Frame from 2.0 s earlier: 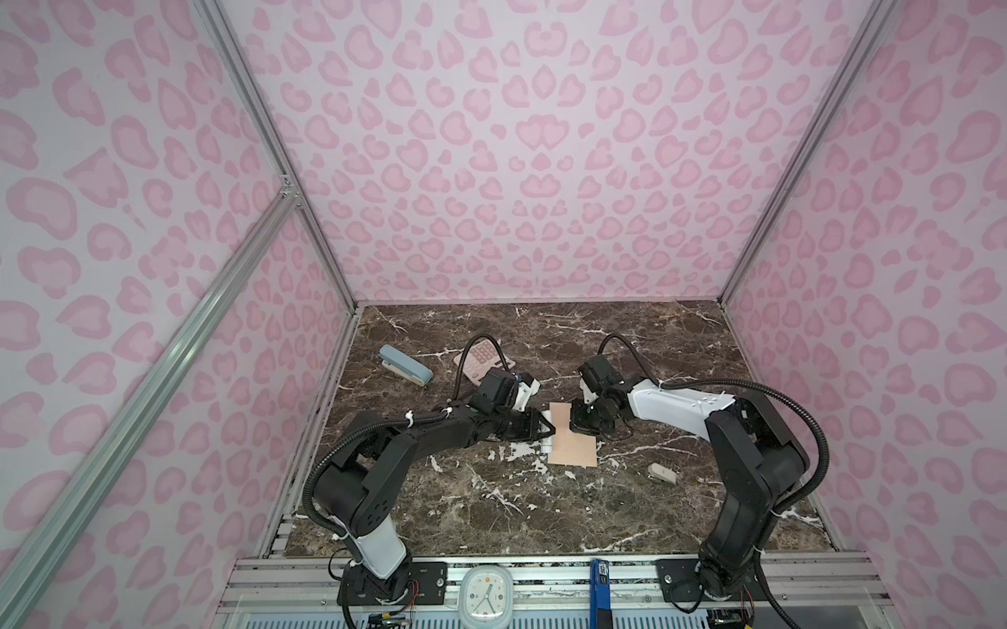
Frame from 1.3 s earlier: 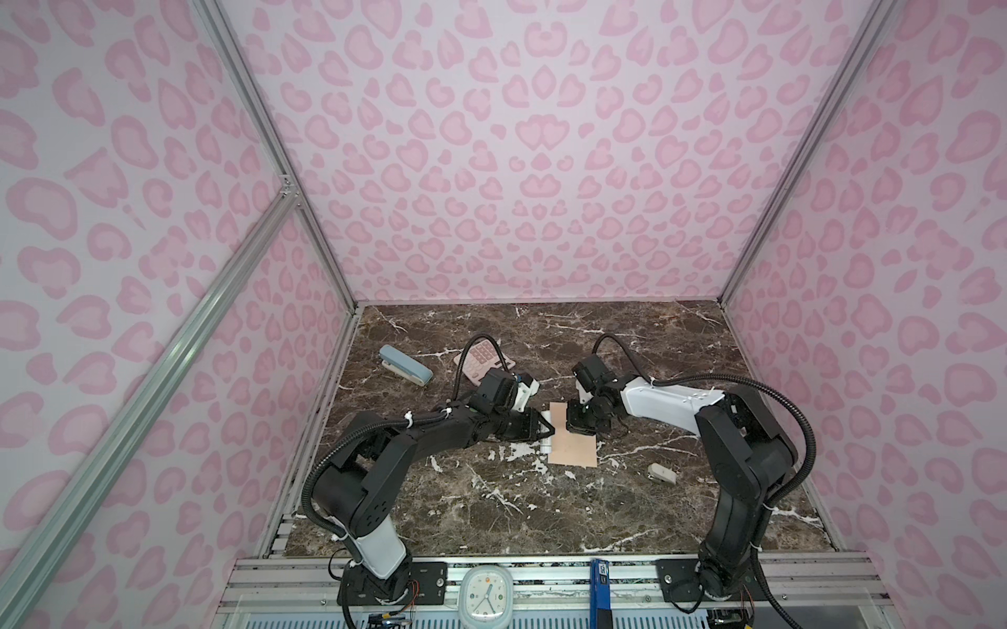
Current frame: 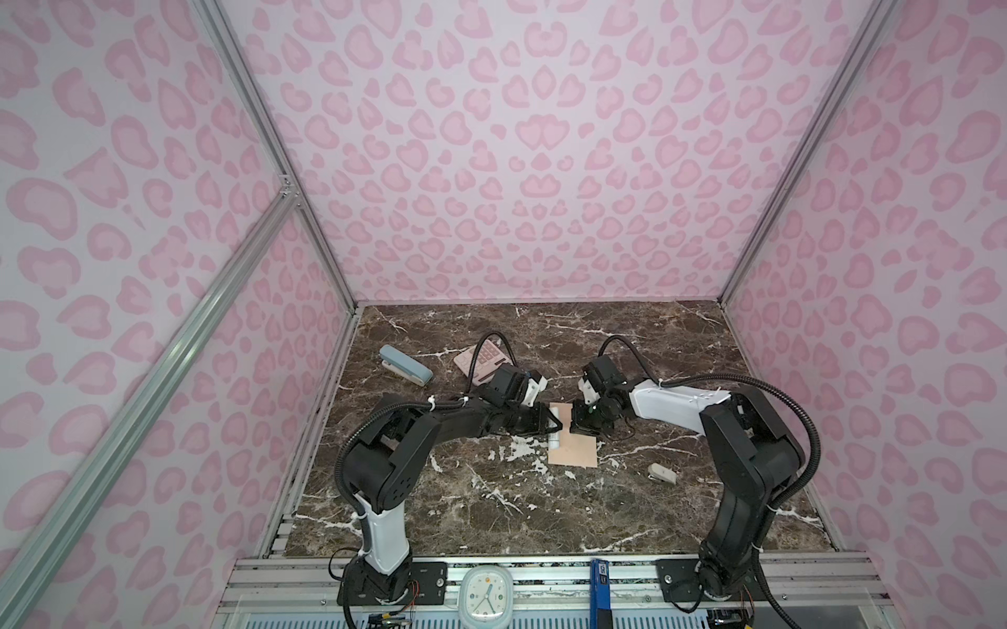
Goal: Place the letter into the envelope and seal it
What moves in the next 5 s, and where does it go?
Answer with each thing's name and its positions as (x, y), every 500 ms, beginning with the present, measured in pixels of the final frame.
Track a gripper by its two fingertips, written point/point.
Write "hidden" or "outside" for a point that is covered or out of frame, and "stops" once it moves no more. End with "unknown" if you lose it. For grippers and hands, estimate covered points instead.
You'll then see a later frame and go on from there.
white glue stick: (554, 428) (555, 426) (555, 413) (550, 398) (535, 380) (527, 373) (527, 379) (527, 380) (527, 378) (528, 376) (523, 371)
robot's left gripper: (555, 428)/(561, 427) (556, 427)/(563, 426) (557, 421)/(564, 420) (548, 391)/(555, 391) (535, 371)/(542, 372) (527, 365)/(533, 370) (530, 374)/(536, 380) (531, 377)/(536, 383) (532, 375)/(537, 382) (530, 372)/(536, 378) (530, 365)/(538, 369)
robot's right gripper: (572, 431)/(572, 431) (570, 425)/(576, 426) (581, 405)/(588, 407) (589, 390)/(598, 392) (562, 395)/(571, 390) (538, 414)/(546, 397) (529, 412)/(534, 394) (526, 404)/(528, 395) (524, 404)/(527, 395) (524, 401)/(528, 393) (525, 394)/(533, 387)

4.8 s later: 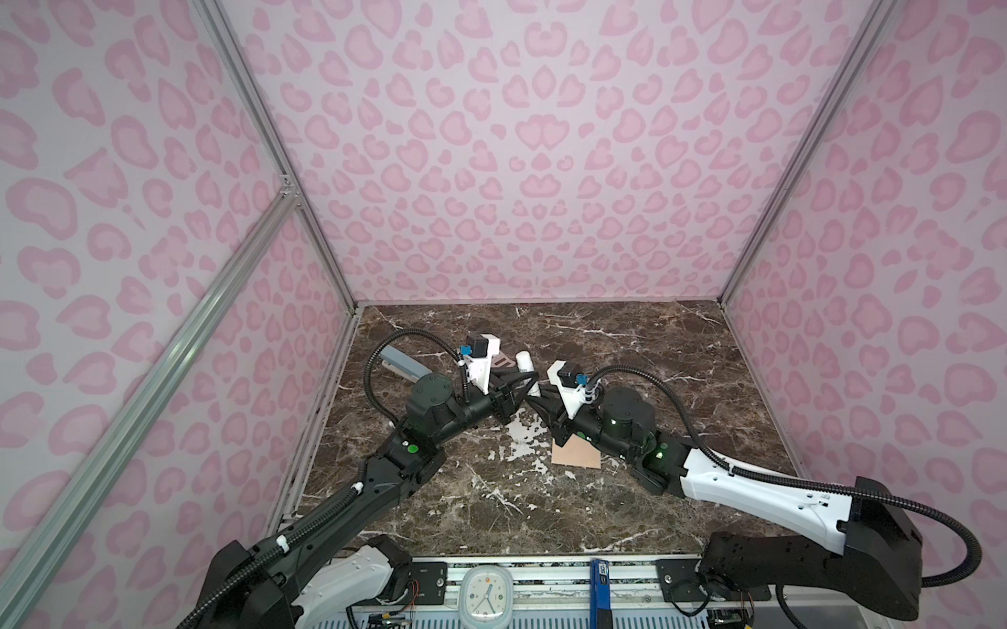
white glue stick: (529, 374) (513, 367) (498, 359) (509, 365) (530, 375) (532, 376) (532, 376) (533, 373) (530, 367) (524, 365) (515, 362)
robot's left gripper: (529, 368)/(536, 373) (526, 363)/(535, 365) (483, 351)/(494, 351) (519, 362)/(526, 367) (534, 370)/(538, 377) (535, 370)/(540, 377) (535, 371)/(540, 378) (536, 369)/(541, 376) (536, 363)/(544, 368) (525, 358)/(535, 361) (515, 354)/(525, 357)
robot's right gripper: (525, 397)/(531, 390) (525, 393)/(534, 387) (531, 404)/(548, 387) (537, 402)/(547, 384) (526, 400)/(532, 385) (523, 397)/(526, 387) (527, 402)/(529, 393) (525, 398)/(529, 391) (526, 393)/(535, 387) (511, 413)/(525, 403) (530, 408)/(547, 394)

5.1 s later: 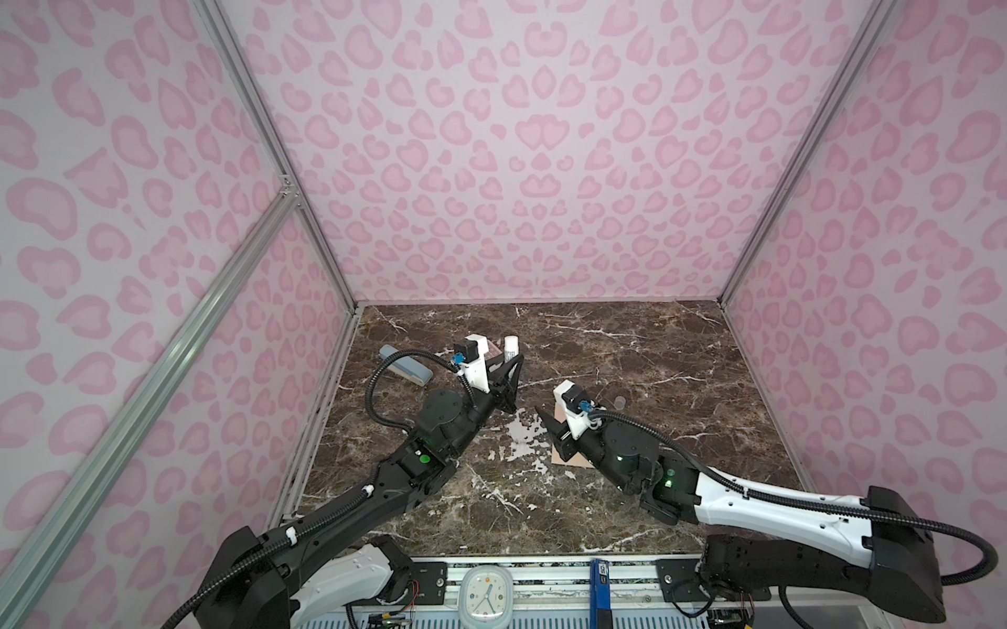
white glue stick: (511, 360) (513, 361) (527, 366) (532, 365) (533, 365) (528, 367) (530, 369) (524, 369) (512, 364) (514, 362) (527, 367)
robot's left gripper: (512, 352)/(522, 355) (505, 350)/(514, 354) (534, 358)/(538, 365) (539, 359)/(542, 367) (539, 358)/(542, 366) (535, 362)/(538, 369) (535, 363)/(541, 370) (527, 364)/(535, 371) (503, 354)/(512, 358) (527, 358)/(533, 364) (540, 364)/(544, 372)
robot's right gripper: (537, 407)/(554, 393) (548, 402)/(558, 387) (535, 393)/(538, 380) (529, 388)/(530, 379) (523, 394)/(523, 383) (527, 392)/(528, 384) (523, 394)/(528, 386) (523, 394)/(531, 386) (527, 391)/(544, 374) (539, 391)/(546, 375) (529, 399)/(531, 387)

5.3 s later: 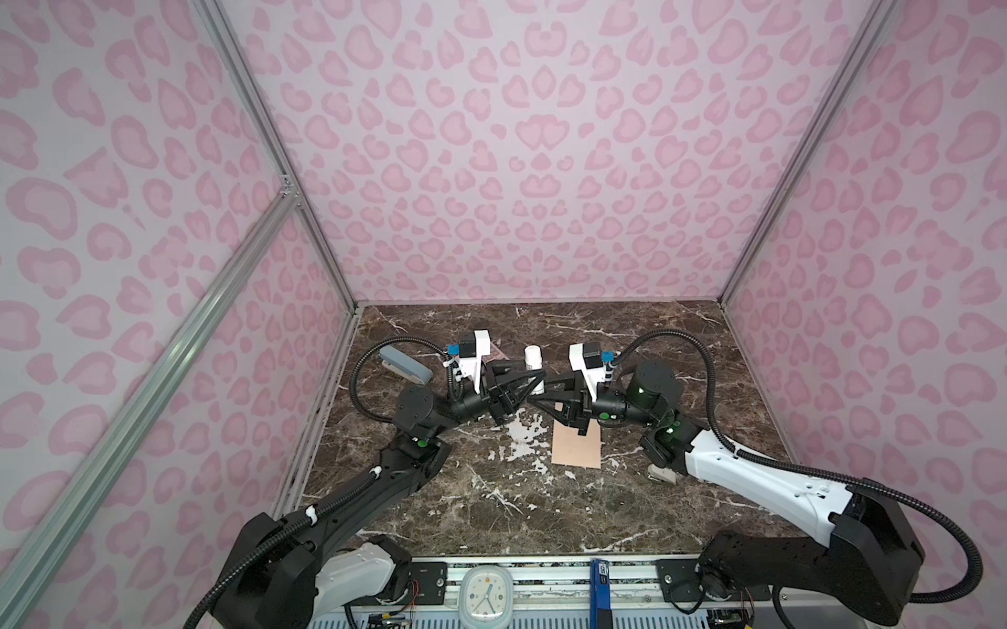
white glue stick: (535, 370) (534, 370) (533, 371) (514, 363) (515, 364) (532, 371) (536, 373) (537, 369) (531, 367) stops
robot's left gripper: (541, 365)/(545, 373) (538, 364)/(543, 372) (533, 361)/(541, 368) (517, 357)/(526, 362) (515, 352)/(523, 358) (540, 364)/(544, 372) (542, 366)/(545, 374) (543, 364)/(548, 373) (539, 360)/(546, 368) (526, 358)/(534, 364) (517, 356)/(526, 361)
robot's right gripper: (528, 398)/(529, 387) (529, 393)/(533, 384) (526, 391)/(535, 382) (523, 394)/(540, 379) (536, 395)/(547, 378) (528, 405)/(533, 388) (526, 399)/(529, 386) (525, 392)/(529, 383) (526, 388)/(535, 380) (521, 399)/(537, 385) (554, 391)/(569, 378)

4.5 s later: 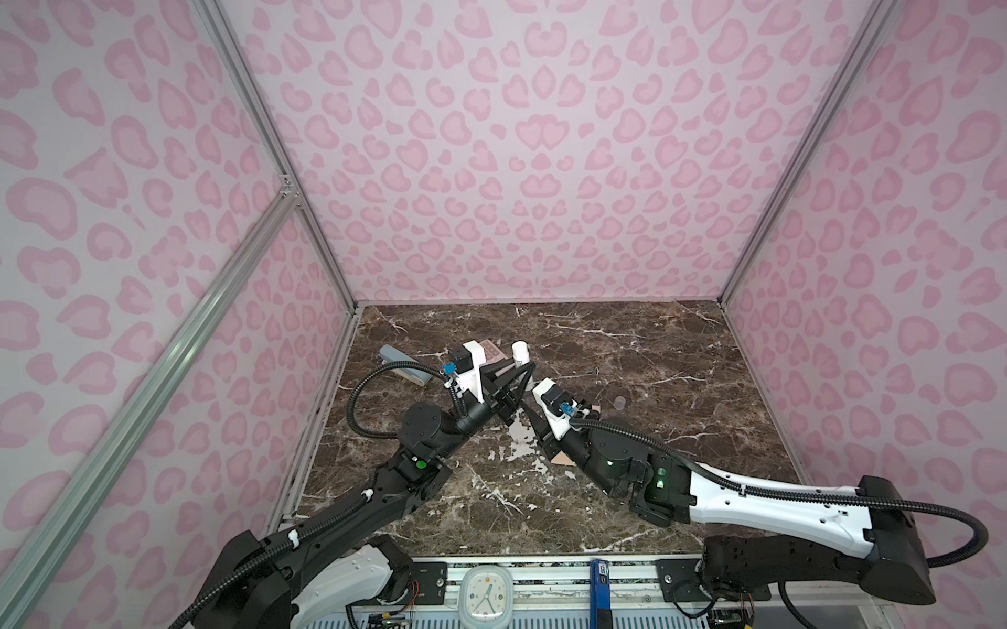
white glue stick: (524, 365) (524, 365) (533, 368) (545, 370) (538, 371) (528, 373) (518, 374) (542, 403) (545, 414) stops
robot's left gripper: (526, 358)/(534, 364) (517, 356)/(526, 361) (546, 360)/(550, 368) (552, 364)/(555, 373) (551, 362)/(554, 371) (542, 363)/(548, 371) (520, 365)/(528, 371) (547, 396)/(555, 403) (545, 412)/(553, 419) stops
robot's right gripper: (521, 399)/(537, 385) (554, 391)/(569, 378) (541, 404)/(551, 387) (538, 396)/(543, 384) (535, 391)/(539, 383) (526, 399)/(540, 384) (583, 376)/(601, 367) (610, 362)/(627, 363) (614, 387)/(631, 388) (615, 395)/(630, 397) (614, 397)/(627, 399)

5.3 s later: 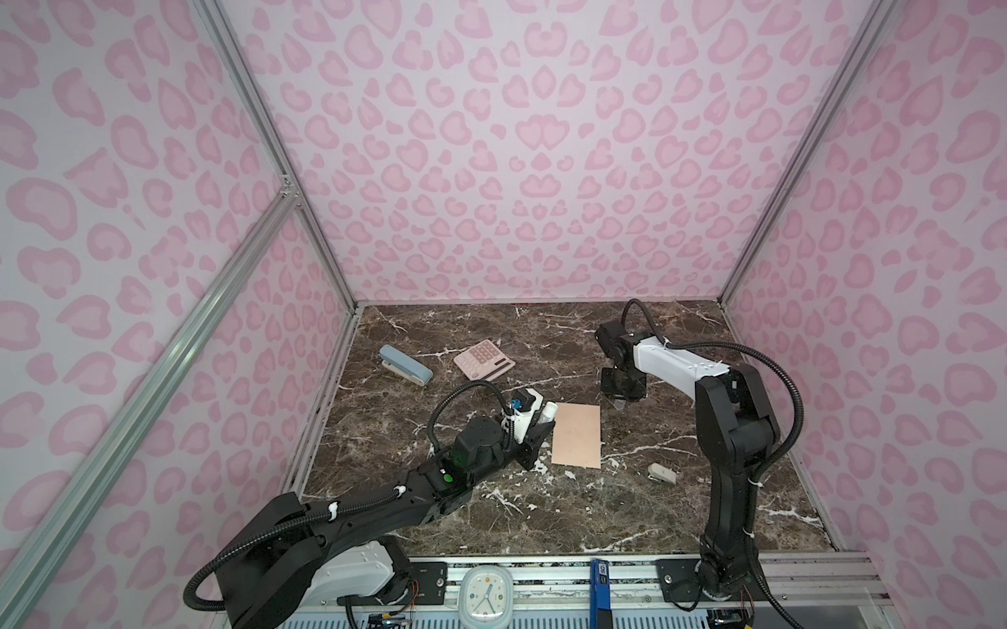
white glue stick: (544, 420) (544, 420) (544, 420) (545, 416) (543, 408) stops
clear glue cap: (620, 403) (619, 403) (619, 403) (615, 389) (595, 381) (578, 385) (569, 390) stops
robot's left gripper: (546, 416)/(554, 423) (546, 416)/(554, 423) (546, 416)/(554, 423) (547, 413)/(555, 420) (541, 400)/(549, 408) (547, 395)/(554, 404) stops
robot's right gripper: (614, 398)/(627, 399) (614, 398)/(626, 400) (615, 400)/(625, 401) (615, 386)/(626, 387) (594, 368)/(603, 369) (572, 385)/(580, 386) (567, 388)/(575, 390) (563, 386)/(571, 388) stops

